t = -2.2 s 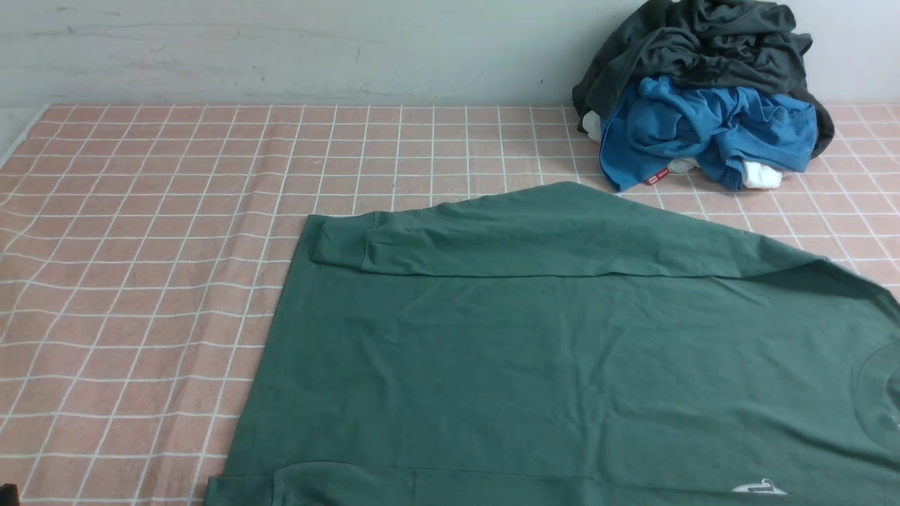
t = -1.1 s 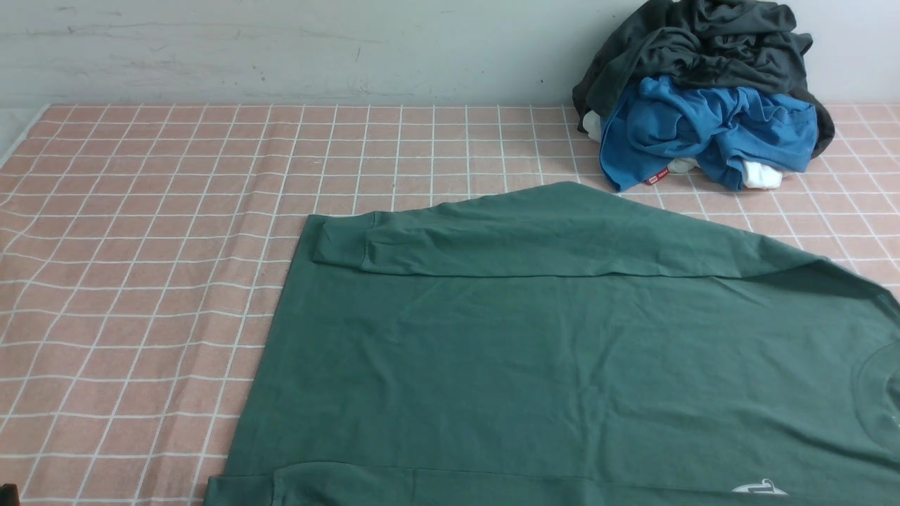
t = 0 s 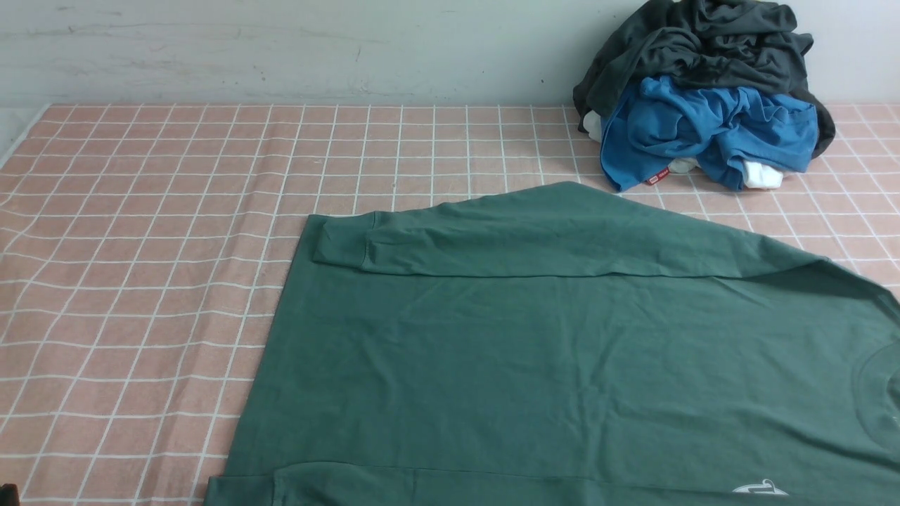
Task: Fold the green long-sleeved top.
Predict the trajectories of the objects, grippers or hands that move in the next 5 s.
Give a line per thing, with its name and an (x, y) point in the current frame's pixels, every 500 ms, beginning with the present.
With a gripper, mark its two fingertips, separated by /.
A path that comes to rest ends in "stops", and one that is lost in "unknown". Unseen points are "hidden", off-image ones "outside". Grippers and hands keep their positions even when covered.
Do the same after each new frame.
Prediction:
robot's left gripper: (9, 505)/(9, 505) (21, 503)/(21, 503) (31, 443)/(31, 443) (39, 418)/(39, 418) (90, 324)/(90, 324) (194, 460)/(207, 470) (269, 463)/(300, 496) (286, 480)/(290, 485) (289, 469)/(292, 473) (275, 473)/(303, 500) (294, 382)/(297, 384)
robot's right gripper: outside outside outside outside outside (804, 467)/(804, 467) (801, 482)/(801, 482) (793, 474)/(794, 474) (792, 473)/(793, 473) (792, 473)/(793, 473) (798, 461)/(798, 460)

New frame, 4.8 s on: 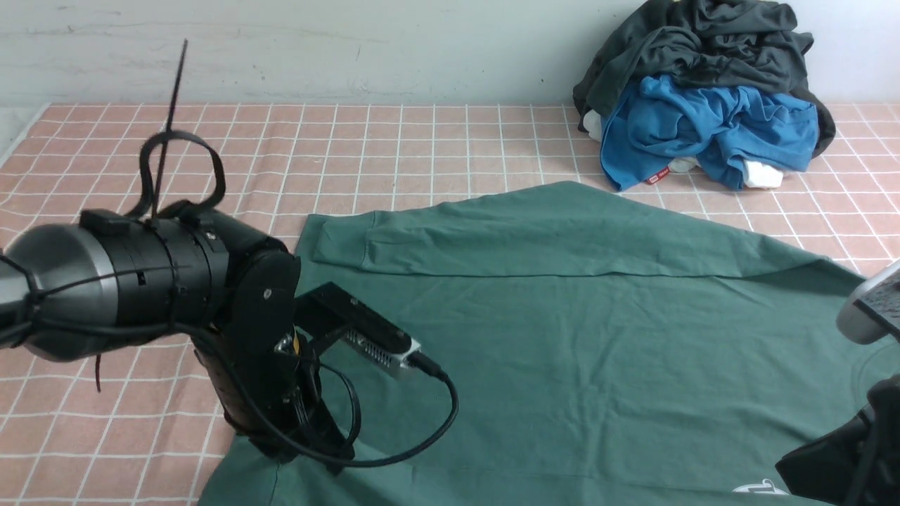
robot's left gripper: (291, 449)/(294, 451) (314, 282)/(317, 285) (287, 296)/(313, 316) (272, 232)/(306, 242) (321, 240)/(351, 246) (347, 254)/(350, 255) (299, 217)/(301, 217) (244, 417)/(248, 417) (202, 487)/(247, 505) outside outside
robot's right gripper: (793, 473)/(793, 473) (809, 447)/(810, 447) (802, 442)/(805, 441) (784, 299)/(788, 297) (744, 331)/(748, 329) (748, 352)/(752, 351) (761, 324)/(765, 322) (764, 312)/(769, 310) (717, 453)/(720, 449) outside outside

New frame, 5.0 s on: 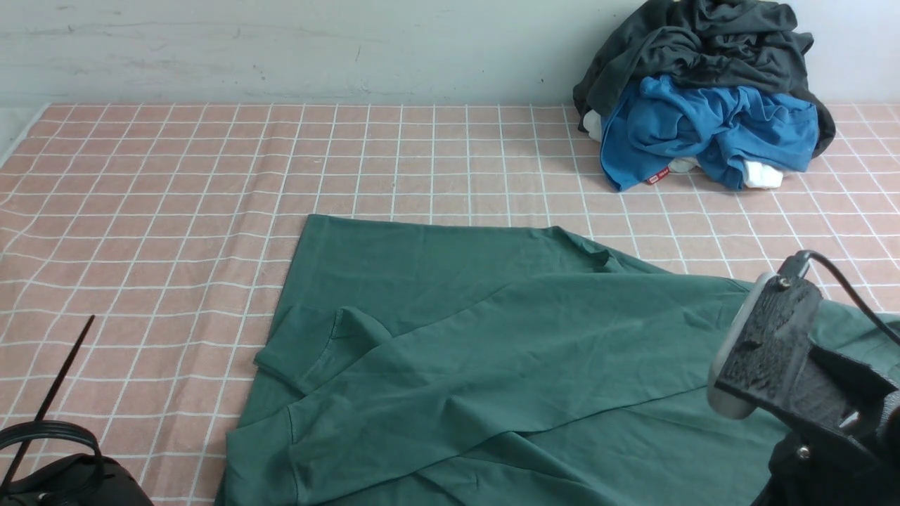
green long-sleeved top: (560, 388) (560, 388) (548, 396) (548, 396) (548, 396) (548, 396) (548, 396) (546, 391) (537, 360) (535, 325) (537, 325)
robot's left gripper: outside outside outside outside outside outside outside outside (250, 300)/(251, 302) (278, 211)/(278, 212) (300, 216)/(314, 227)
robot's right gripper: outside outside outside outside outside outside outside outside (752, 359)/(752, 356) (695, 249)/(696, 247) (658, 235)/(679, 222)

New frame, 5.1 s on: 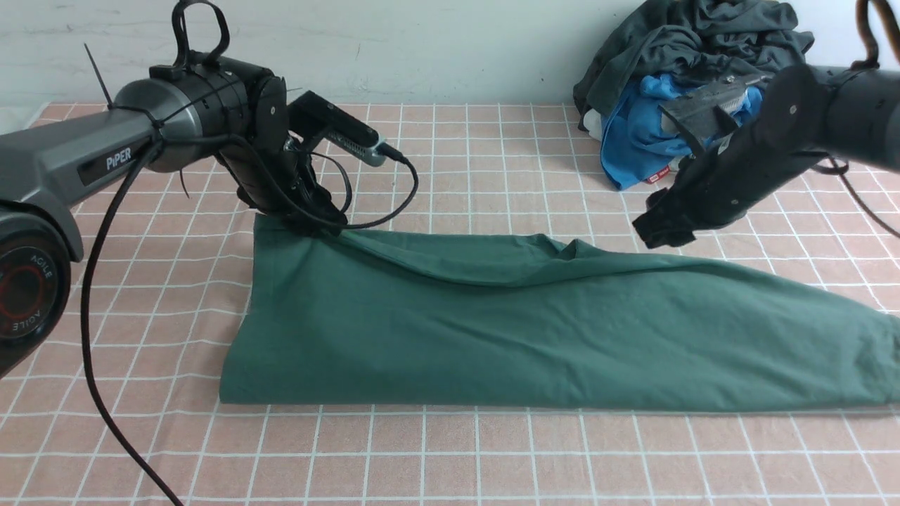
green long-sleeved top: (537, 325) (537, 325) (537, 322) (537, 322) (537, 322) (547, 319) (560, 315) (536, 288) (472, 310) (461, 325) (461, 325)
robot's left gripper: (291, 212)/(313, 226) (261, 226)/(296, 243) (259, 249)/(278, 258) (314, 287)/(314, 287) (304, 362)/(304, 362) (305, 362)/(305, 362) (293, 318)/(293, 318) (217, 196)/(217, 196) (45, 304)/(45, 304) outside outside
robot's right gripper: (647, 240)/(674, 228) (550, 286)/(568, 275) (688, 189)/(710, 184) (828, 224)/(857, 217) outside (868, 375)/outside outside (685, 96)/(690, 95) (382, 207)/(385, 205) (304, 254)/(332, 245) (416, 245)/(449, 220)

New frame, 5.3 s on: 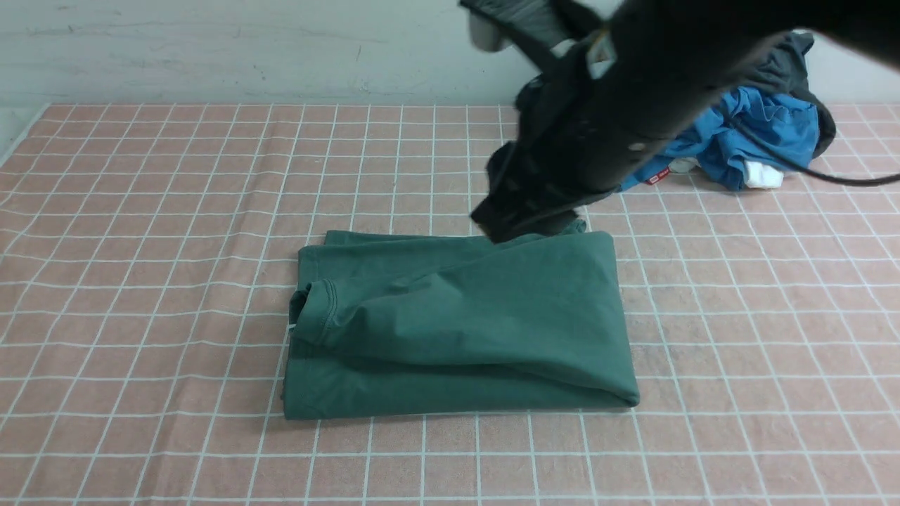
robot's right gripper: (502, 223)/(524, 205) (760, 246)/(766, 240) outside (857, 382)/(857, 382) outside outside outside stops

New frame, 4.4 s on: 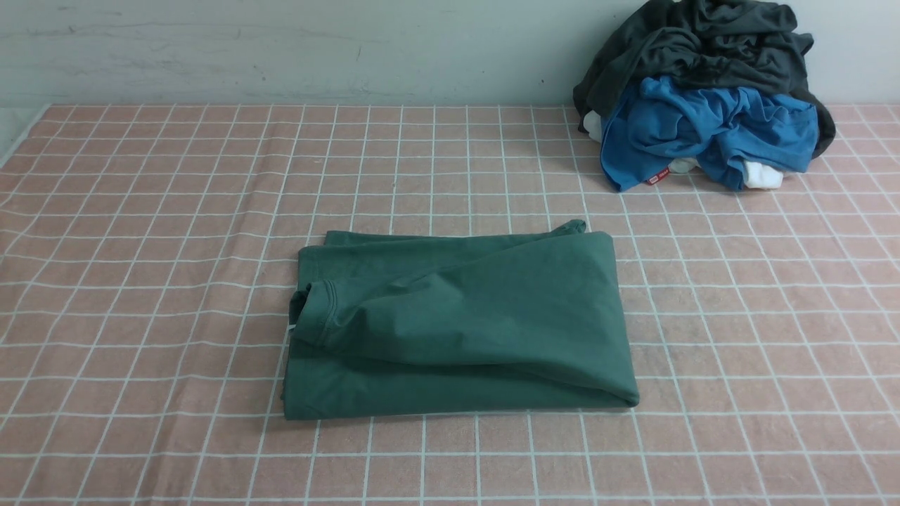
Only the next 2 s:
robot's left gripper: outside outside stops

